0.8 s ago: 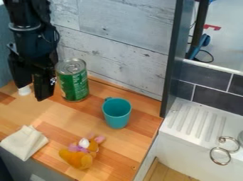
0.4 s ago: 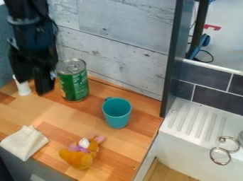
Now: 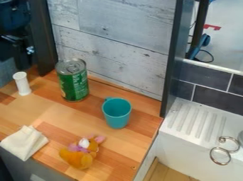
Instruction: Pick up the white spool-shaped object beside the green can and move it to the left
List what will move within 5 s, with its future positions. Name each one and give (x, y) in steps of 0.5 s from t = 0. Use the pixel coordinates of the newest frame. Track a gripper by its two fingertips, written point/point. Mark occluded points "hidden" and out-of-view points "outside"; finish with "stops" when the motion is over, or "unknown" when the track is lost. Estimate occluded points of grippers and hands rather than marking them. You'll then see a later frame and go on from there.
white spool-shaped object: (22, 84) (22, 84) (22, 84) (22, 84) (22, 84) (22, 84) (22, 84) (20, 75) (3, 87) (0, 108) (0, 117)
black robot gripper: (3, 60)/(24, 69) (1, 59)/(17, 68) (1, 63)/(16, 73) (6, 70)/(20, 78) (9, 72)/(24, 79) (13, 77)/(27, 83) (14, 83)/(27, 88) (14, 76)/(24, 81) (0, 87)/(6, 91) (0, 108)/(1, 113) (0, 117)/(1, 122)

